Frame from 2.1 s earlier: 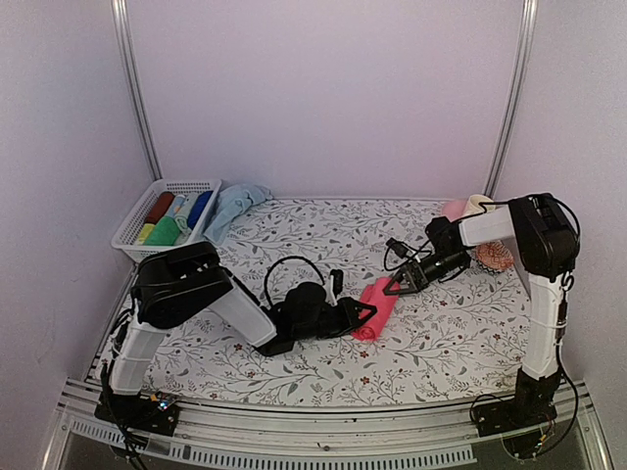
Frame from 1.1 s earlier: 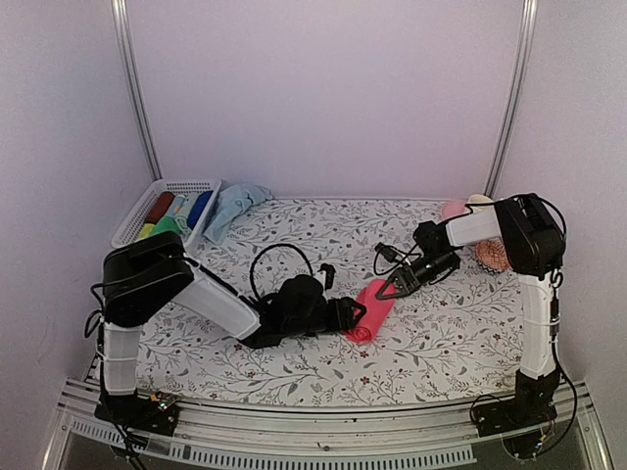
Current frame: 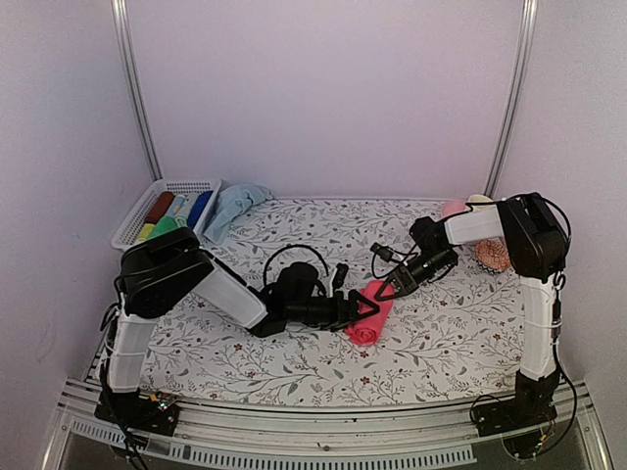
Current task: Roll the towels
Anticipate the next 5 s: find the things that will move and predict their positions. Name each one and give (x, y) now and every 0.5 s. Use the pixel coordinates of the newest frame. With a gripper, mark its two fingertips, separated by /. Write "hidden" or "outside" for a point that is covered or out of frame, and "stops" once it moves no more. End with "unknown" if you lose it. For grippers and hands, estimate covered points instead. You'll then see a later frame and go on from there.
pink rolled towel: (370, 312) (369, 313) (362, 315) (305, 264) (232, 227) (162, 211) (146, 221) (161, 226) (179, 227) (181, 231) (182, 233)
robot's left gripper: (361, 320)/(378, 312) (362, 324)/(370, 320) (362, 320)/(363, 319) (299, 269)/(302, 269) (205, 219)/(207, 218) (142, 207)/(144, 207) (137, 214)/(139, 215) (158, 214)/(160, 215) (173, 232)/(175, 233) (186, 241)/(188, 242) (177, 242)/(191, 245)
robot's right gripper: (376, 299)/(377, 299) (376, 299)/(377, 298) (377, 298)/(382, 290) (393, 281)/(402, 269) (395, 278)/(405, 265) (396, 276)/(406, 262) stops

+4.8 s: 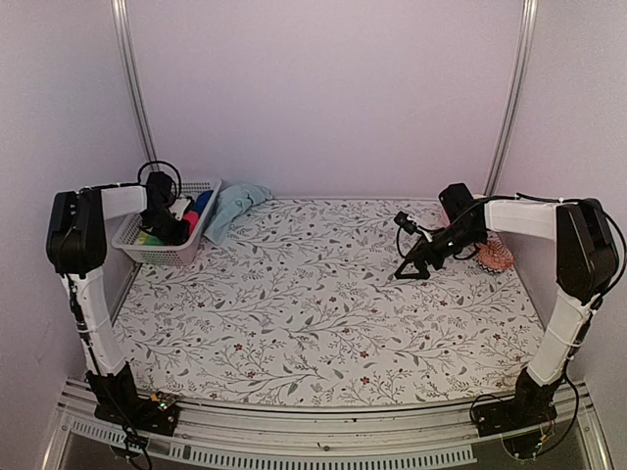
pink rolled towel: (182, 233) (182, 233) (182, 233) (183, 233) (186, 233) (188, 237) (193, 241) stops
robot's left gripper: (182, 241)/(190, 244) (175, 240)/(192, 243) (169, 222)/(190, 225) (178, 238)/(196, 241) (191, 242)/(192, 242) (192, 244)/(193, 244) (197, 252)/(199, 252) (188, 253)/(198, 246) (180, 227)/(187, 223) (195, 239)/(197, 238) (184, 236)/(196, 233)

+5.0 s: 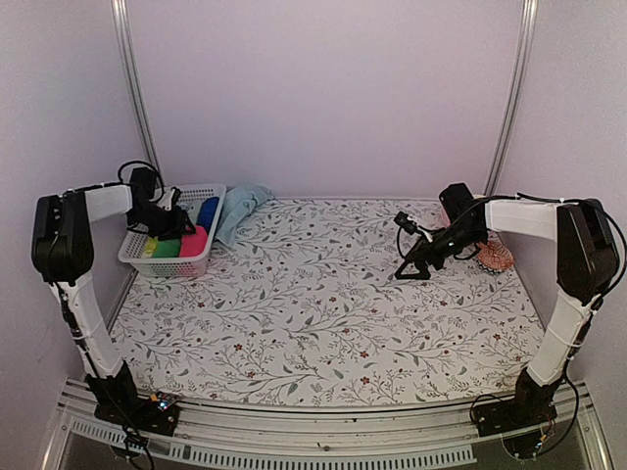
pink rolled towel: (194, 244) (193, 244) (191, 244) (191, 244) (191, 245) (173, 245) stops
light blue towel: (240, 210) (240, 210) (240, 210) (240, 210) (240, 210) (236, 210) (236, 210) (236, 210) (237, 210) (238, 210) (296, 262)
white plastic basket of rolled towels: (173, 231) (173, 231) (172, 232) (172, 232) (172, 232) (160, 231) stops
robot's left gripper: (183, 235)/(196, 231) (197, 252)/(197, 252) (187, 251)/(197, 249) (201, 204)/(231, 206) (195, 227)/(225, 236) (166, 233)/(197, 237) (182, 203)/(214, 208) (216, 204)/(243, 209) (220, 222)/(244, 229) (235, 232)/(235, 232) (284, 230)/(284, 230)
robot's right gripper: (397, 276)/(406, 261) (397, 276)/(406, 261) (397, 276)/(407, 261) (398, 276)/(408, 261) (398, 276)/(408, 260) (398, 276)/(408, 260) (400, 274)/(411, 257) (401, 269)/(414, 251) (402, 269)/(414, 250) (404, 268)/(417, 248) (411, 258)/(422, 231)

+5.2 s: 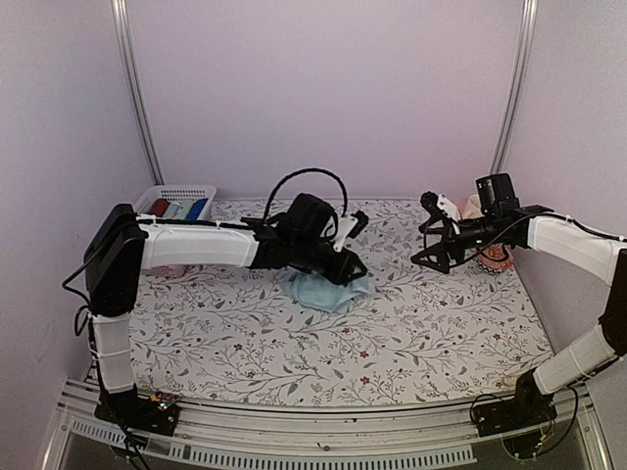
light blue towel: (328, 290) (364, 305) (364, 305) (364, 305) (364, 305) (364, 305) (364, 305) (364, 305) (365, 306) (366, 306) (361, 264)
robot's left gripper: (356, 266)/(363, 270) (334, 241)/(362, 257) (376, 266)/(392, 300) (440, 293)/(433, 341) (453, 298)/(439, 348) (470, 307)/(450, 355) (468, 315)/(448, 360) (471, 311)/(451, 358) (464, 317)/(444, 362) (456, 312)/(438, 359) (364, 228)/(375, 291)
robot's right gripper: (413, 259)/(420, 230) (418, 286)/(416, 251) (399, 253)/(408, 228) (343, 258)/(363, 239) (332, 274)/(352, 255) (329, 268)/(351, 250) (331, 272)/(353, 254) (329, 278)/(351, 260) (334, 288)/(352, 267) (343, 278)/(343, 278) (344, 217)/(344, 216)

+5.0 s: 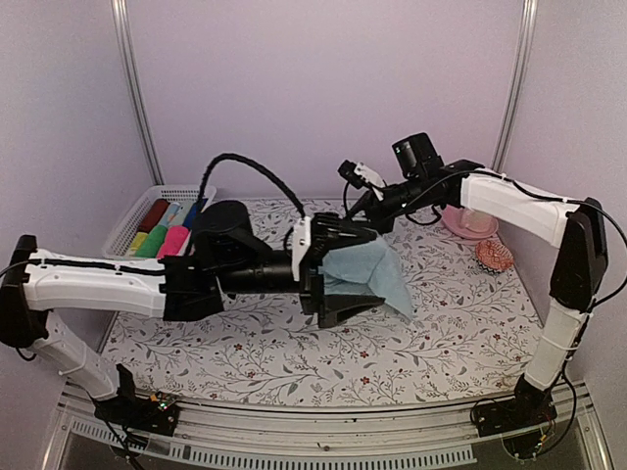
light blue towel: (362, 271) (357, 247) (364, 262) (369, 250) (376, 249) (374, 245) (347, 296) (341, 305) (337, 303) (326, 295) (323, 290)
robot's left gripper: (377, 237)/(385, 299) (305, 233)/(328, 287) (306, 280)/(317, 326) (323, 299)/(337, 329) (350, 294)/(356, 303) (322, 278)/(322, 278) (279, 281)/(279, 281) (256, 290)/(256, 290) (253, 290)/(253, 290) (252, 288)/(252, 288) (236, 241)/(236, 241)
robot's right gripper: (343, 223)/(344, 222) (350, 209)/(349, 209) (360, 212)/(360, 211) (370, 204)/(370, 203) (374, 201)/(374, 201) (379, 199)/(378, 198) (344, 258)/(349, 240) (412, 329)/(409, 301) (421, 330)/(423, 305) (421, 322)/(421, 321) (436, 241)/(436, 241)

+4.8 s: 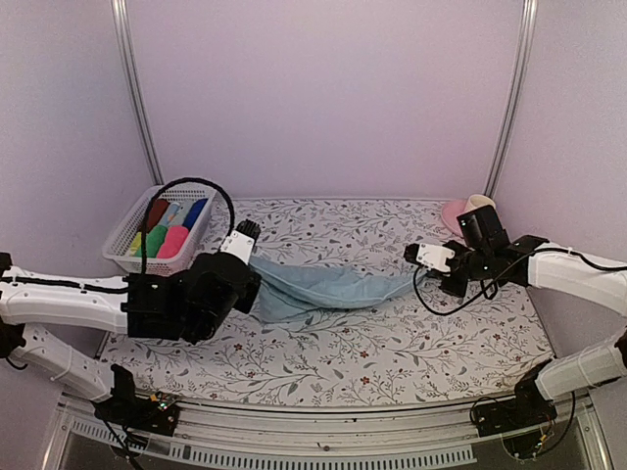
light blue towel: (319, 290) (331, 289) (354, 319) (357, 314) (353, 310) stops
robot's left gripper: (247, 262)/(247, 262) (231, 231)/(231, 231) (259, 260)/(259, 260) (279, 275)/(291, 287) (244, 249)/(269, 265) (240, 272)/(258, 280) (248, 274)/(260, 280) (254, 276)/(261, 279) (257, 279)/(258, 279) (252, 263)/(252, 263) (259, 258)/(260, 259)
robot's right gripper: (428, 274)/(428, 274) (465, 223)/(465, 223) (424, 251)/(424, 251) (425, 246)/(425, 246) (424, 244)/(425, 244) (423, 252)/(424, 251) (422, 254)/(422, 254) (421, 255)/(422, 254) (421, 255)/(422, 254) (416, 258)/(426, 241) (424, 256)/(437, 240)

